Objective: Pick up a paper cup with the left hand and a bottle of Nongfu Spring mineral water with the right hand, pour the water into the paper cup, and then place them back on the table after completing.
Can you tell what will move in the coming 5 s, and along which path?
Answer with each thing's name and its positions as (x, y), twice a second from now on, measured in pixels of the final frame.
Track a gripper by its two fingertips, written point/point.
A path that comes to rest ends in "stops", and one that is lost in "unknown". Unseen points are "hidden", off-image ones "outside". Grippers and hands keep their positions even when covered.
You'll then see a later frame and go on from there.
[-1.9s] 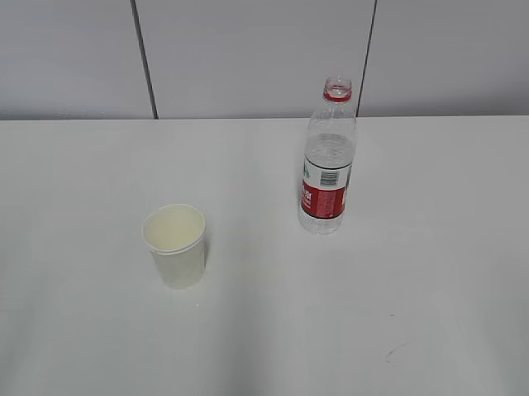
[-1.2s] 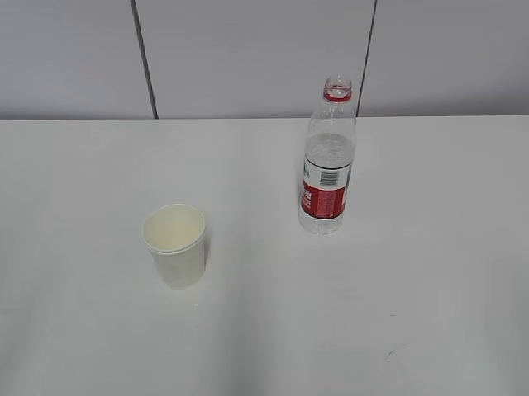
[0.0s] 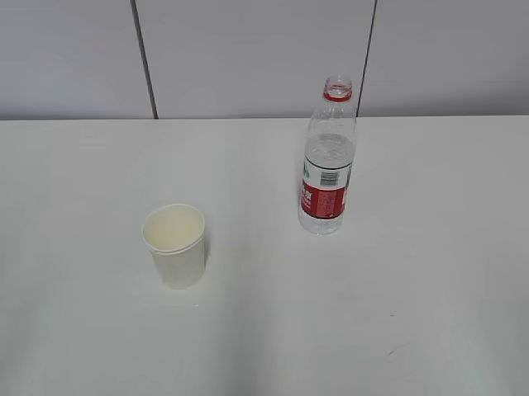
robot's left gripper: outside outside outside outside outside outside/(21, 170) (11, 205)/(59, 219) (65, 247)/(104, 270) (102, 258)/(136, 284) (129, 260)/(163, 286) (145, 245)/(178, 270)
robot's right gripper: outside outside outside outside outside (471, 152)/(527, 138) (440, 169)/(491, 151) (414, 193)/(459, 174) (406, 196)/(450, 178) (404, 197)/(448, 178) (402, 201)/(446, 182)

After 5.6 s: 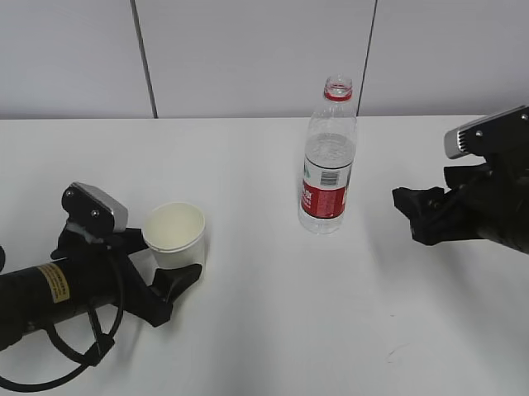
white paper cup: (176, 244) (175, 243) (174, 241) (174, 241) (174, 241) (174, 241) (174, 241) (174, 241) (180, 240) (189, 238) (199, 236)
clear water bottle with red label: (328, 160) (328, 160) (328, 160) (328, 160) (328, 160) (328, 160) (328, 160) (329, 159) (324, 155) (318, 150) (312, 144)
robot's left gripper: (163, 245)/(192, 269) (169, 231)/(198, 254) (172, 236)/(194, 254) (172, 237)/(194, 255) (172, 237)/(194, 255) (172, 237)/(194, 255) (172, 237)/(194, 255) (172, 237)/(194, 255) (172, 237)/(194, 254) (175, 226)/(196, 244) (194, 221)/(213, 239)
robot's right gripper: (400, 197)/(443, 178) (399, 196)/(442, 178) (390, 193)/(432, 174) (350, 193)/(387, 175) (341, 213)/(381, 196) (327, 194)/(365, 177) (315, 197)/(351, 179) (306, 196)/(339, 178) (310, 190)/(334, 177) (309, 186)/(331, 171) (306, 171)/(326, 148)

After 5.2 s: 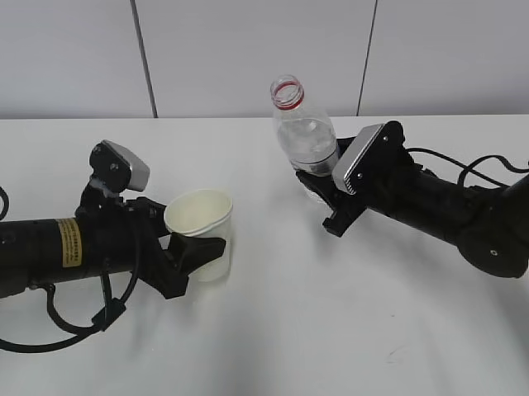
white paper cup: (202, 235) (214, 233) (225, 237) (226, 245) (231, 251) (232, 253) (231, 256) (226, 260) (228, 263) (231, 267) (231, 267)
clear water bottle with red label: (310, 143) (304, 148) (300, 151) (301, 153) stops
robot's left gripper: (201, 226)/(219, 245) (212, 221)/(228, 242) (226, 229)/(239, 253) (228, 232)/(239, 259) (234, 239)/(245, 266) (232, 241)/(243, 267) (232, 243)/(242, 270) (226, 248)/(236, 275) (231, 250)/(240, 279) (232, 253)/(241, 283) (232, 254)/(241, 283)
robot's right gripper: (305, 172)/(323, 147) (301, 168)/(315, 138) (304, 166)/(315, 136) (312, 160)/(321, 130) (314, 159)/(319, 129) (314, 156)/(318, 126) (315, 155)/(318, 125) (314, 149)/(318, 120) stops

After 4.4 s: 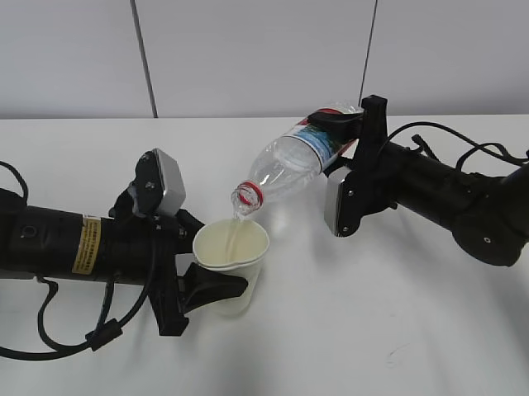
white paper cup: (231, 266) (231, 267) (231, 267) (231, 267) (230, 266) (228, 248) (225, 214) (224, 212) (224, 218) (225, 225) (224, 226)
clear water bottle with red label: (300, 154) (299, 156) (299, 155) (298, 155) (299, 151) (306, 133) (324, 112) (333, 140) (336, 169) (336, 175) (336, 177)
robot's left gripper: (232, 253)/(241, 283) (232, 254)/(241, 283) (232, 254)/(241, 283) (232, 254)/(241, 283) (232, 251)/(241, 280) (233, 236)/(244, 262) (222, 208)/(237, 228) (227, 205)/(243, 224) (225, 218)/(241, 236) (225, 221)/(241, 239) (217, 224)/(240, 250)
robot's right gripper: (315, 148)/(317, 119) (316, 147)/(317, 119) (316, 146)/(317, 118) (316, 145)/(317, 117) (315, 144)/(316, 116) (306, 148)/(322, 119) (305, 147)/(327, 132) (312, 177)/(334, 164) (317, 205)/(338, 192) (316, 209)/(338, 196) (312, 214)/(343, 195)

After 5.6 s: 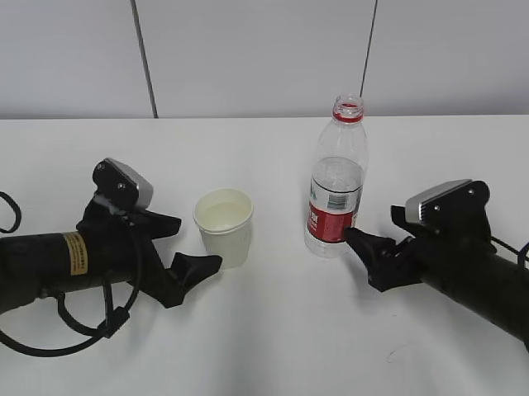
robot's left gripper: (187, 234)/(213, 260) (123, 213)/(154, 230) (66, 203)/(103, 212) (1, 209)/(46, 217) outside/(42, 227) outside/(28, 202) outside outside outside outside outside
robot's right gripper: (353, 236)/(391, 218) (419, 218)/(463, 215) (437, 186)/(481, 188) (442, 171)/(487, 173) (464, 185)/(511, 181) (488, 190)/outside (499, 182)/outside outside outside outside outside

